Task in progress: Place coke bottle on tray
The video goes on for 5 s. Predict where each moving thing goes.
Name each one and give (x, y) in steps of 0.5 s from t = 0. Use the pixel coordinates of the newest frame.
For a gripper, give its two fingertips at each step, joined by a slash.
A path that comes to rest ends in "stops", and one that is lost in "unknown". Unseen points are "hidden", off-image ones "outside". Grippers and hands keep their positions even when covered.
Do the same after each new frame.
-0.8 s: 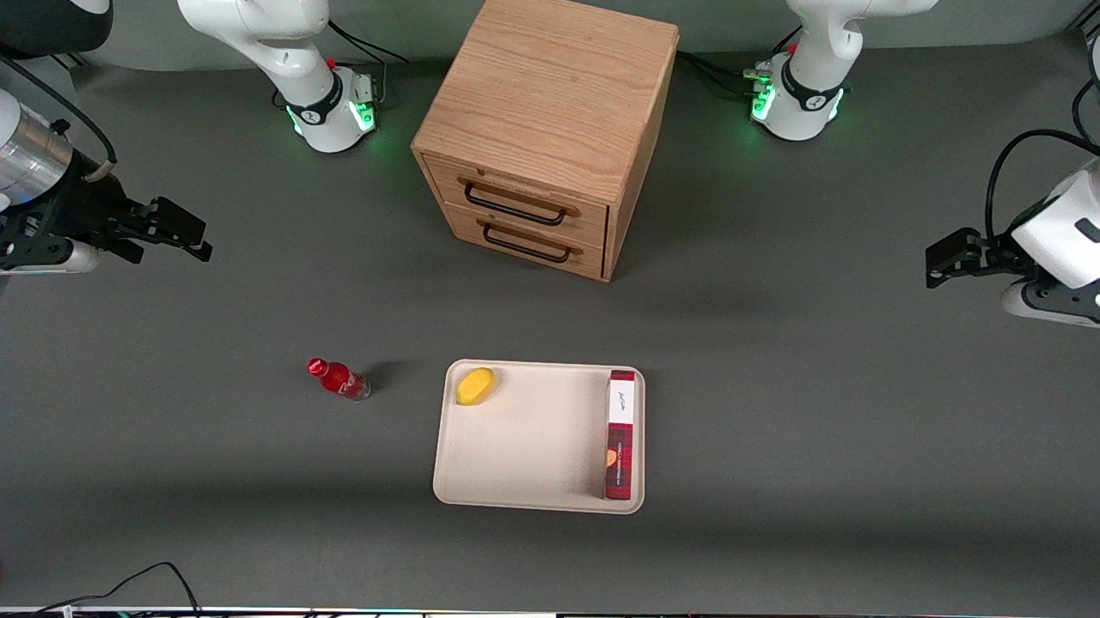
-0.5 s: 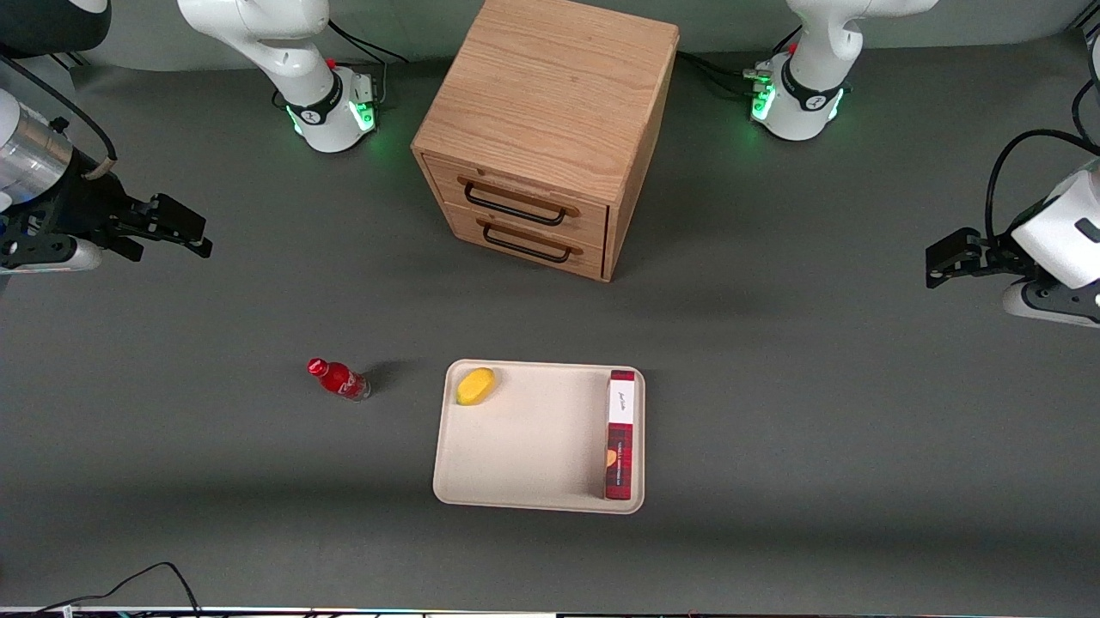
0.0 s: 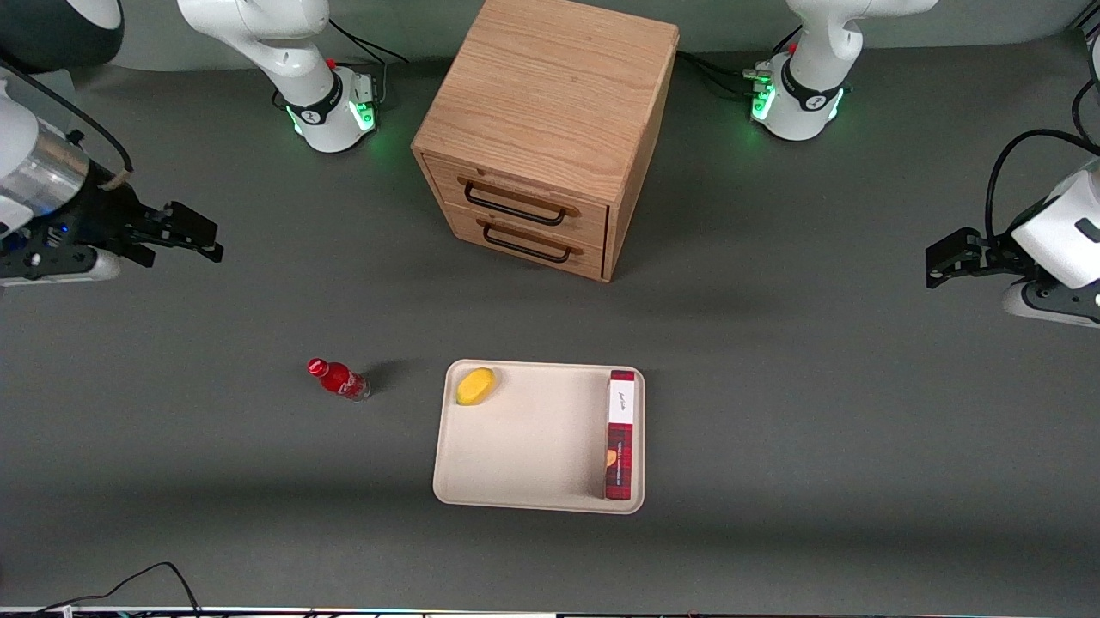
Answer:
red coke bottle: (340, 379) (340, 379) (340, 379) (340, 379) (340, 379) (340, 379) (340, 379) (320, 367) (295, 351) (273, 336) (302, 352)
gripper: (157, 261)/(220, 257) (230, 302)/(286, 295) (258, 345)/(312, 337) (279, 364)/(330, 355) (291, 371)/(340, 361) (304, 369)/(337, 362) (314, 367)/(331, 364) (302, 359)/(319, 356) (222, 310)/(244, 307) (167, 275)/(193, 272) (297, 329)/(319, 324)

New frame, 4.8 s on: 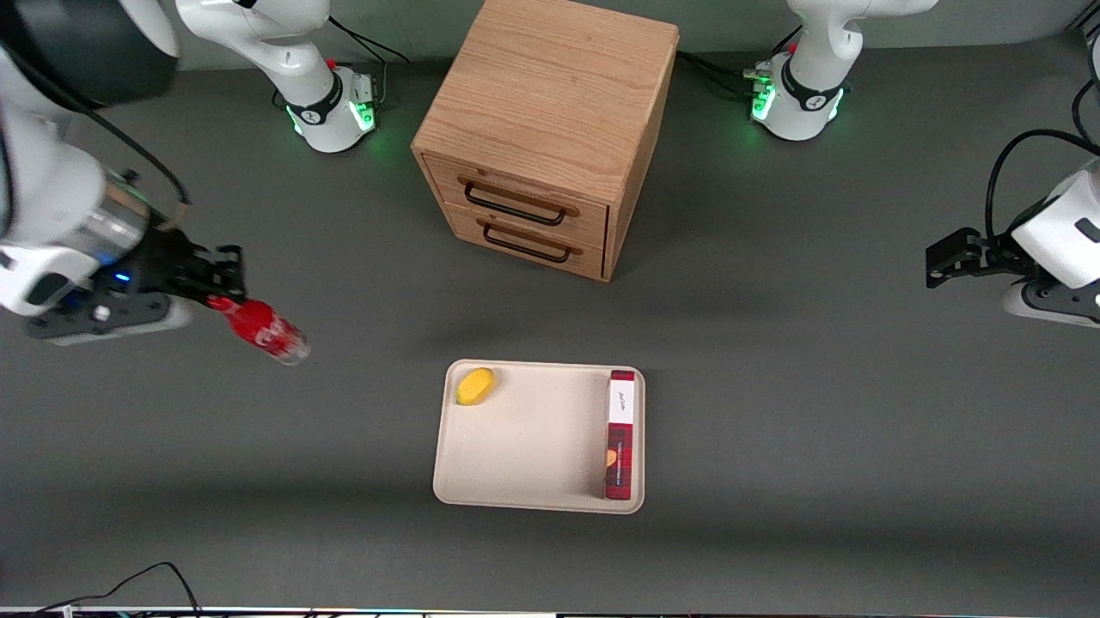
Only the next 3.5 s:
red coke bottle: (261, 328) (352, 382) (442, 436) (474, 456) (475, 462) stops
gripper: (219, 300)/(243, 297) (372, 379)/(392, 373) (448, 428)/(466, 422) (449, 439)/(466, 434) (447, 440)/(466, 434) (422, 446)/(474, 430) (341, 397)/(401, 381) (218, 322)/(282, 309)

